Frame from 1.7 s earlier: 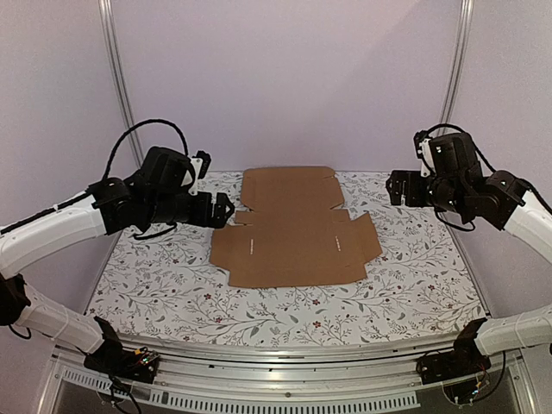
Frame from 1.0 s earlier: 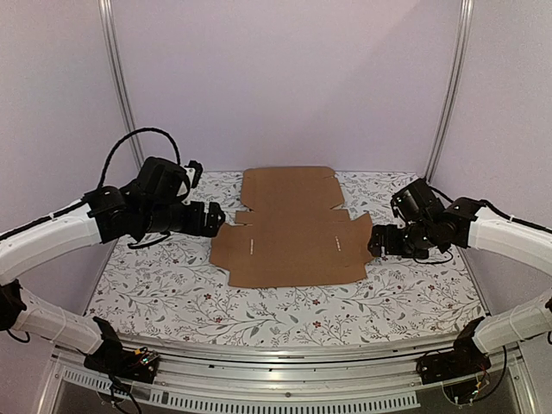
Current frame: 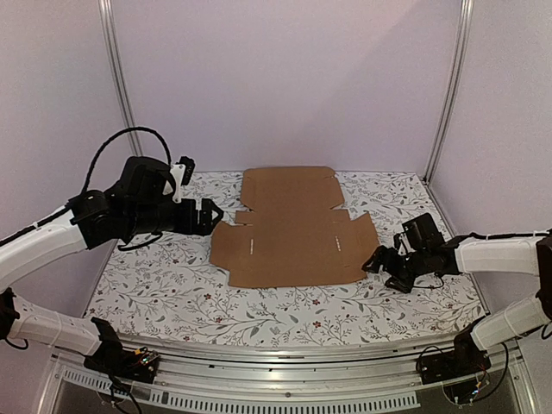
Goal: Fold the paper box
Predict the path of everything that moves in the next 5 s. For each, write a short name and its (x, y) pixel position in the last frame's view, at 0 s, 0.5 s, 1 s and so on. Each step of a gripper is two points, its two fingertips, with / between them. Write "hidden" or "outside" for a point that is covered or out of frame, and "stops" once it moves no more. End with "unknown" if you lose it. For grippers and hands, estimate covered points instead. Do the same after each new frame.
brown cardboard box blank: (293, 231) (293, 231) (293, 231) (293, 231) (287, 235) (268, 250) (260, 256) (256, 257) (261, 271) stops
robot's left gripper: (189, 212)/(222, 215) (190, 211)/(224, 213) (193, 212)/(226, 214) (194, 212)/(227, 214) (185, 210)/(219, 213) (180, 211)/(213, 213) (185, 217)/(218, 220) (189, 220)/(221, 224) (187, 220)/(219, 223) (185, 219)/(217, 222) (181, 221)/(213, 223)
robot's right gripper: (364, 267)/(386, 282) (361, 265)/(374, 280) (360, 268)/(367, 277) (356, 269)/(357, 270) (356, 262)/(356, 262) (350, 253)/(350, 253) (355, 242)/(355, 242) (337, 239)/(337, 239) (343, 244)/(343, 244) (339, 219)/(339, 219) (336, 210)/(341, 194)

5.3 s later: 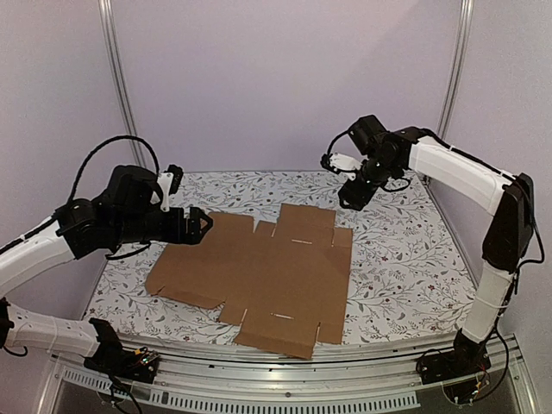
robot's left gripper: (179, 220)/(212, 223) (180, 225)/(213, 225) (189, 237)/(221, 236) (197, 249)/(228, 248) (201, 262)/(231, 261) (201, 267)/(230, 267) (203, 265)/(232, 264) (204, 265)/(232, 264) (204, 265)/(233, 264) (201, 264)/(231, 263) (191, 245)/(222, 243)
robot's right gripper: (344, 205)/(355, 189) (355, 228)/(380, 226) (351, 268)/(374, 278) (343, 277)/(362, 290) (337, 277)/(353, 291) (332, 272)/(345, 287) (331, 267)/(342, 281) (331, 266)/(337, 276) (335, 278)/(335, 278) (333, 262)/(333, 262) (342, 246)/(342, 246)

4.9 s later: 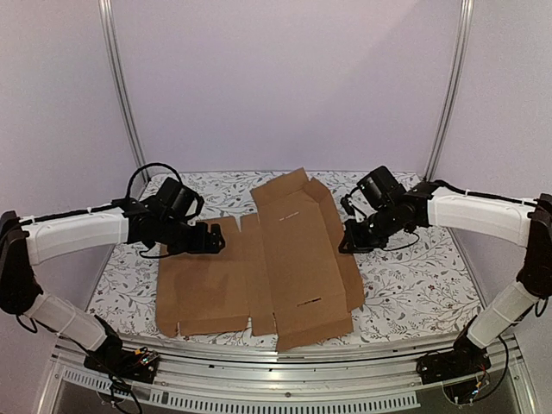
brown cardboard box blank: (263, 267) (282, 270) (297, 274) (305, 278) (303, 273) (299, 267) (298, 267) (293, 265) (290, 264) (289, 259) (287, 247)
robot's left gripper: (193, 246)/(224, 245) (184, 247)/(215, 245) (180, 247)/(212, 244) (191, 237)/(219, 232) (216, 211)/(229, 207) (231, 190)/(231, 190) (241, 195)/(242, 195) (252, 200)/(252, 199) (255, 193)/(256, 193) (224, 207)/(225, 207) (191, 230)/(192, 230)
robot's right gripper: (341, 249)/(341, 249) (355, 221)/(355, 221) (349, 206)/(349, 206) (336, 203)/(336, 203) (325, 201)/(325, 201) (324, 193)/(324, 193) (325, 193)/(325, 193) (321, 196)/(321, 196) (321, 198)/(321, 198) (329, 190)/(329, 190) (336, 175)/(336, 175)

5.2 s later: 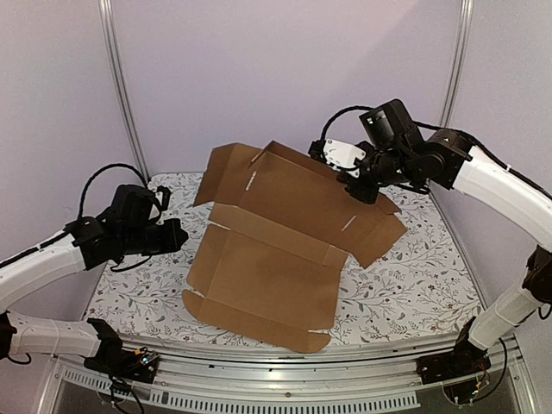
brown cardboard box blank: (285, 241) (283, 237) (280, 236) (276, 229) (269, 207) (260, 191) (255, 195) (251, 196) (253, 199) (255, 199) (258, 195)
robot's left gripper: (186, 236)/(186, 236) (194, 215)/(195, 215) (205, 196)/(205, 196) (209, 191)/(209, 191) (195, 184)/(196, 184) (159, 135)/(162, 134) (184, 124)/(187, 122) (199, 130)/(201, 129) (198, 139)/(199, 138) (199, 151)/(200, 150) (204, 152)/(205, 152)
robot's right gripper: (341, 177)/(341, 177) (357, 176)/(357, 176) (363, 177)/(363, 177) (364, 171)/(364, 171) (367, 164)/(367, 164) (358, 173)/(358, 173) (357, 176)/(357, 176) (360, 170)/(360, 169) (362, 165)/(362, 165) (361, 161)/(361, 161) (359, 151)/(359, 151)

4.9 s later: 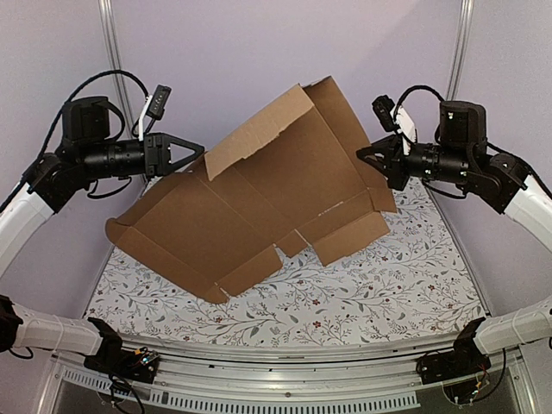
brown cardboard box blank: (256, 198) (263, 190) (276, 187) (289, 190) (295, 188) (301, 184) (310, 172) (304, 167) (292, 168) (283, 173) (299, 191)
robot's left gripper: (203, 151)/(204, 151) (210, 155)/(210, 155) (222, 163)/(223, 163) (231, 167)/(231, 167) (239, 169)/(240, 169) (244, 168)/(244, 168) (250, 173)/(251, 173) (254, 187)/(254, 187) (243, 183)/(243, 183) (210, 180)/(210, 180) (166, 185)/(166, 185)
robot's right gripper: (359, 152)/(359, 152) (362, 145)/(362, 145) (366, 133)/(366, 133) (369, 130)/(369, 130) (370, 128)/(370, 128) (367, 124)/(367, 124) (362, 109)/(363, 109) (344, 110)/(344, 110) (346, 112)/(347, 112) (352, 123)/(352, 123) (366, 112)/(366, 112)

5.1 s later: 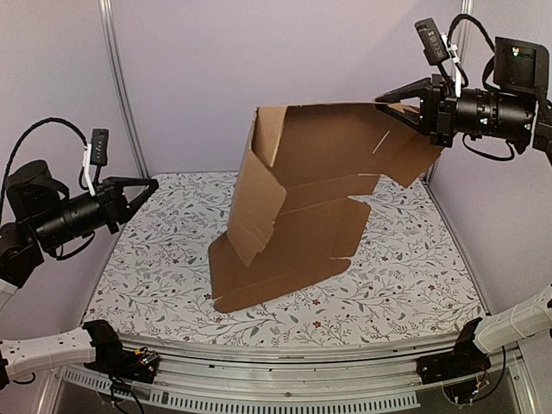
brown cardboard box blank: (306, 197) (302, 215) (300, 248) (300, 272) (300, 283) (301, 283) (300, 285) (300, 286) (299, 286) (294, 286) (292, 286)
robot's left gripper: (159, 183)/(160, 183) (172, 185)/(173, 185) (186, 196)/(186, 196) (210, 217)/(210, 217) (223, 230)/(223, 230) (230, 236)/(230, 236) (229, 246)/(229, 246) (228, 250)/(243, 249) (233, 250)/(254, 253) (232, 250)/(252, 253) (235, 245)/(249, 247)
robot's right gripper: (377, 102)/(377, 102) (357, 115)/(357, 115) (318, 176)/(318, 176) (312, 194)/(312, 194) (306, 210)/(306, 210) (306, 212)/(306, 211) (305, 216)/(305, 216) (305, 218)/(305, 218) (303, 221)/(303, 221) (304, 224)/(304, 224) (303, 228)/(303, 228)

